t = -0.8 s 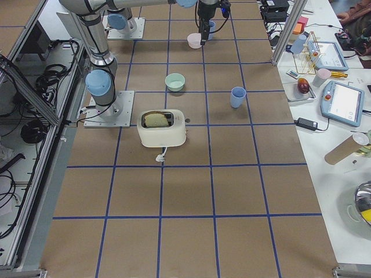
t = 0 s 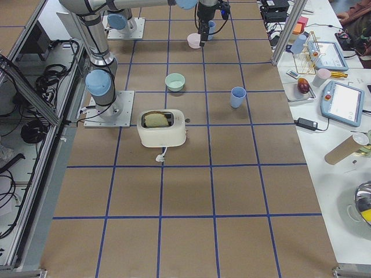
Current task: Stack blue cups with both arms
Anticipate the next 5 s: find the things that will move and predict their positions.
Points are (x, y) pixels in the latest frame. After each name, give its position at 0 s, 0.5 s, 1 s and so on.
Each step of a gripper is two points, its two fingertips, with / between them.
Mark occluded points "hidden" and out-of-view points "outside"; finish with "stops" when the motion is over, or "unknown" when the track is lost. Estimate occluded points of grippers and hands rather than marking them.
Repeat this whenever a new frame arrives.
blue cup: (238, 97) (238, 97) (238, 97) (238, 97) (238, 97) (238, 97) (238, 97) (238, 97) (238, 97) (237, 97) (233, 90)
blue cup: (209, 30) (209, 30) (209, 30) (209, 30) (209, 30) (209, 30) (215, 28) (213, 32) (205, 42) (198, 51) (197, 53)
robot's left gripper: outside outside outside (212, 10)/(212, 17) (213, 22)/(212, 30) (211, 29)/(210, 33) (214, 29)/(214, 29) (221, 27)/(221, 28) (209, 41)/(209, 41) (200, 53)/(200, 54) (198, 57)/(198, 57)
robot's right gripper: (200, 35)/(202, 46) (201, 36)/(200, 47) (201, 35)/(200, 46) (221, 48)/(222, 60) (244, 70)/(249, 83) (241, 85)/(245, 97) (234, 90)/(238, 102) (233, 93)/(237, 106) (233, 94)/(236, 107) (233, 97)/(235, 105) (234, 100)/(235, 101)

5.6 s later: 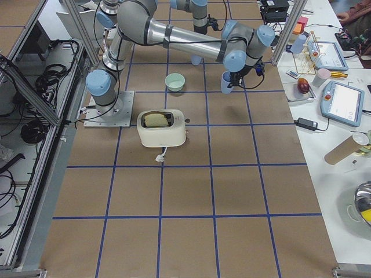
blue cup: (228, 83) (214, 54) (203, 35) (199, 34) (198, 36) (198, 39) (198, 43) (198, 45) (198, 47) stops
robot's left gripper: (201, 45)/(204, 52) (200, 8)/(203, 17) outside/(193, 3) outside/(198, 1) stops
robot's right gripper: (228, 85)/(229, 86) (215, 58)/(215, 59) (203, 34)/(203, 35) (199, 34)/(199, 35) (196, 40)/(196, 41) (196, 43)/(196, 43) (197, 45)/(197, 45) (198, 44)/(199, 48) (204, 35)/(205, 46) (207, 36)/(207, 47) (202, 35)/(203, 45)

